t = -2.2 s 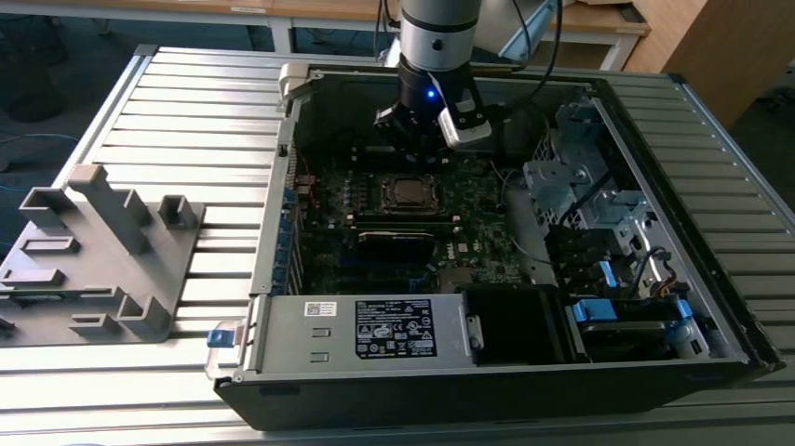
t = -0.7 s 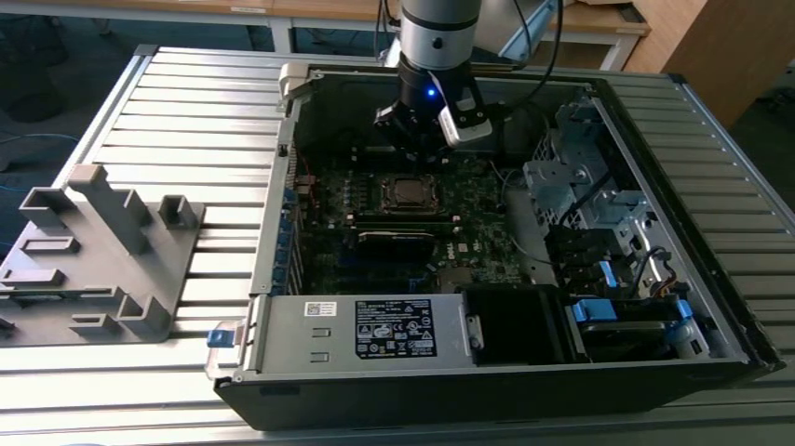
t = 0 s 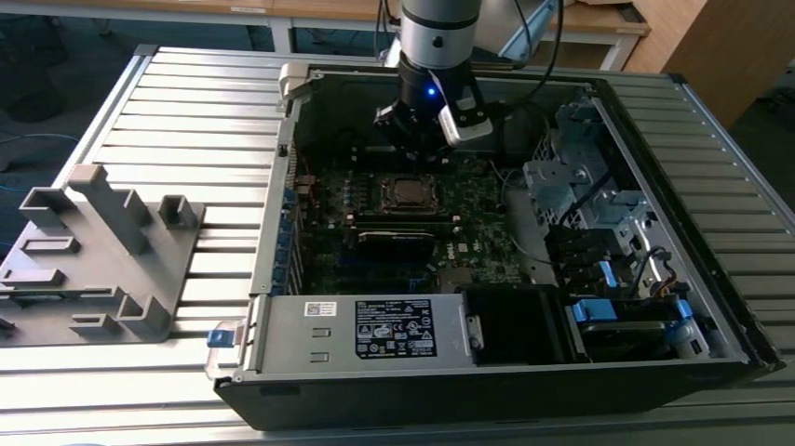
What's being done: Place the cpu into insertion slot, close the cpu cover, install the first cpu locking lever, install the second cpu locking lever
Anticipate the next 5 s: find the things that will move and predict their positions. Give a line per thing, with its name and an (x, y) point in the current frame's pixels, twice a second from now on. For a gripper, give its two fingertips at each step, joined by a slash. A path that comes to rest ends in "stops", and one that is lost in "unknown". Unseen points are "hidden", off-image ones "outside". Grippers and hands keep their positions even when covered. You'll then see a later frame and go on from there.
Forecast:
gripper: (422, 171)/(422, 171) (422, 171)/(422, 171) (423, 172)/(422, 172) (423, 175)/(423, 175) (424, 178)/(423, 178) (424, 180)/(424, 180) (424, 180)/(424, 180) (424, 182)/(424, 182) (424, 184)/(424, 184) stops

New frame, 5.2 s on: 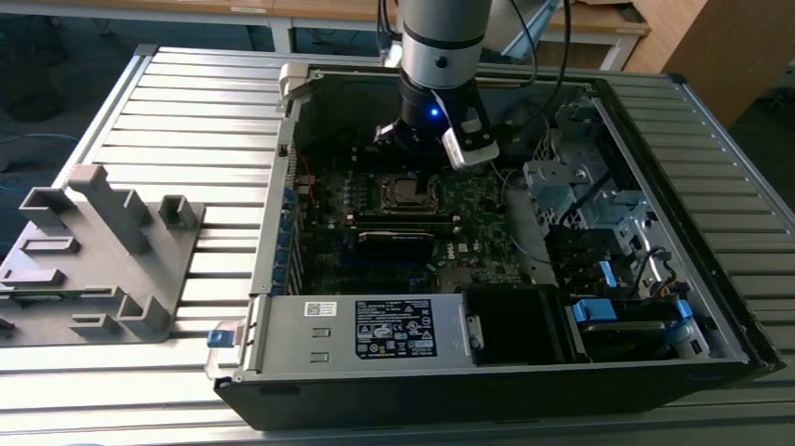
gripper: (425, 190)/(425, 190) (423, 191)/(423, 191) (420, 192)/(420, 192) (417, 192)/(417, 192) (415, 193)/(414, 193) stops

